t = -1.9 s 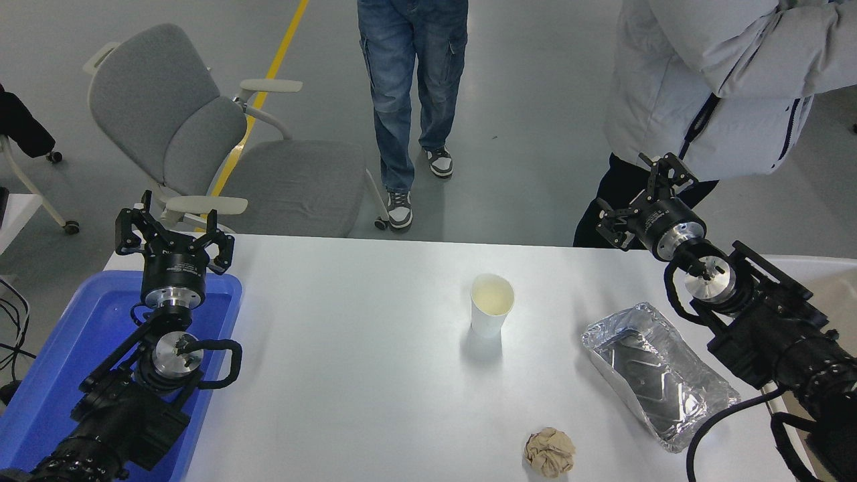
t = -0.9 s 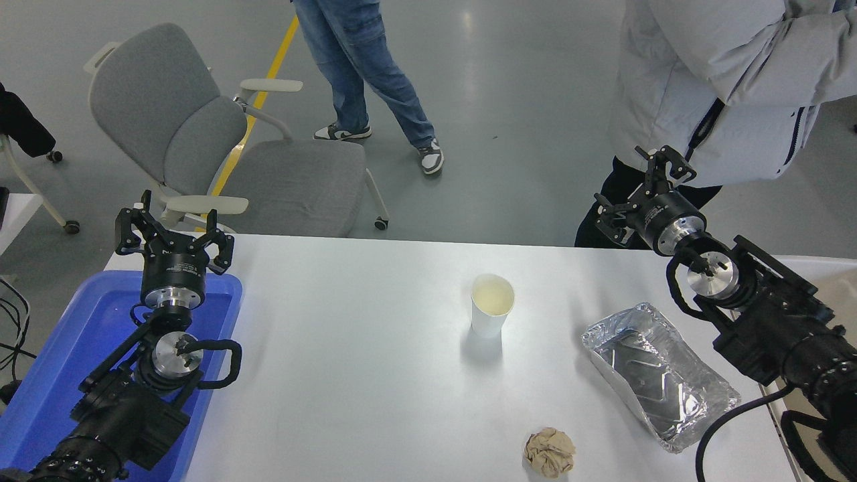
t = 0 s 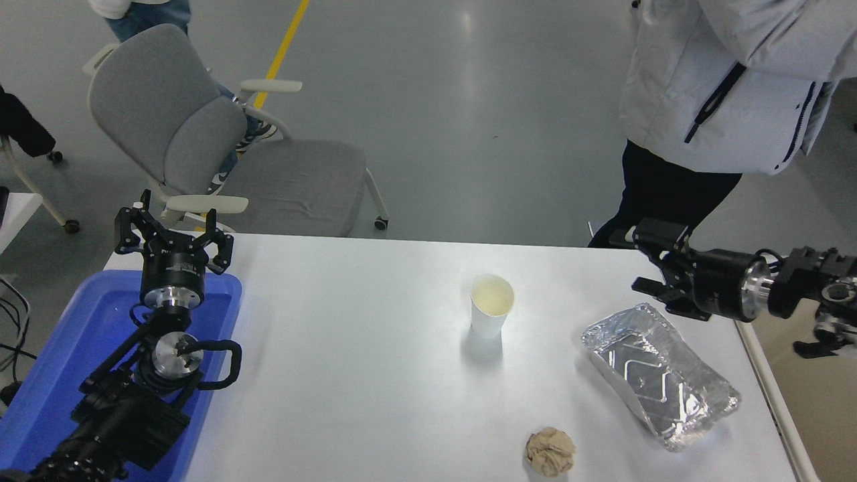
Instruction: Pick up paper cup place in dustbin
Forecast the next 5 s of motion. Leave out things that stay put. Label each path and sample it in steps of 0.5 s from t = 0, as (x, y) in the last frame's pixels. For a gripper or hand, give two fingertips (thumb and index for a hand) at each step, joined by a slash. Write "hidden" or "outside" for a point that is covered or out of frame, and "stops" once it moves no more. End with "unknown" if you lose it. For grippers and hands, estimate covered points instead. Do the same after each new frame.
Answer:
robot's right gripper: (613, 247)/(635, 289) (643, 306)/(690, 324) (669, 300)/(728, 297) (634, 264)/(702, 266) (573, 282)/(647, 285) (528, 296)/(604, 292) (465, 252)/(536, 249) (449, 193)/(510, 199) (472, 206)/(526, 214) (480, 259)/(530, 263) (488, 282)/(536, 284)

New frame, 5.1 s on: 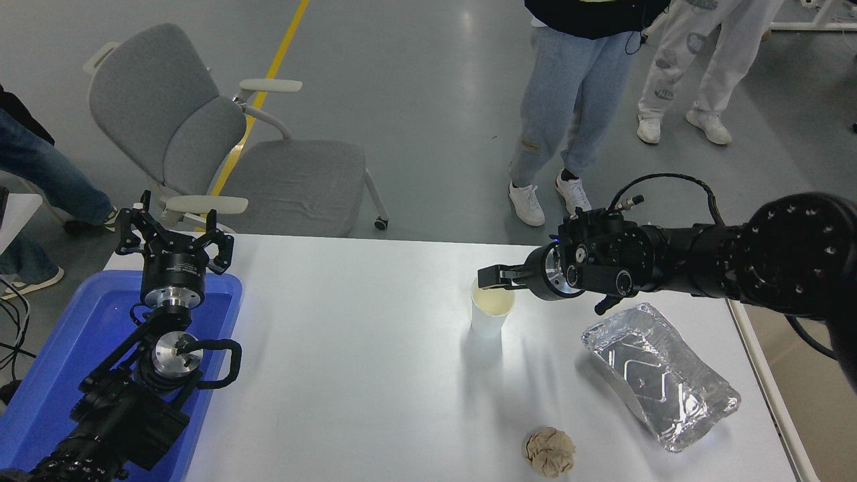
white paper cup: (491, 307) (491, 307) (491, 307) (495, 307) (498, 308) (486, 287) (507, 243) (536, 180) (711, 42) hidden hidden
robot's right gripper: (489, 284)/(537, 286) (493, 292)/(538, 293) (503, 297)/(532, 298) (519, 302)/(519, 302) (518, 302)/(518, 302) (504, 280)/(504, 280) (530, 223)/(530, 223) (561, 163)/(561, 163) (752, 12)/(752, 12) outside outside

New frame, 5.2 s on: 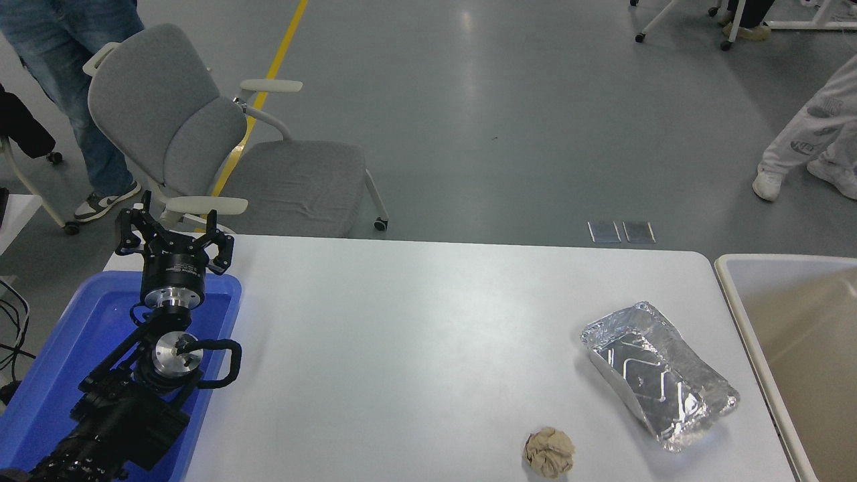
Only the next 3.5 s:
white paper cup: hidden (848, 359) (830, 396) hidden hidden hidden hidden hidden
grey office chair: (230, 147) (230, 147) (235, 144) (265, 128) (309, 120) (331, 116) (305, 116) (266, 116)
human hand: outside (143, 14)/(138, 23) (166, 35)/(158, 45) (213, 13)/(204, 23) outside outside outside outside
robot's right gripper: outside outside outside outside outside/(856, 247) (767, 118)/(792, 172) (671, 117)/(723, 150) (580, 163)/(645, 171)

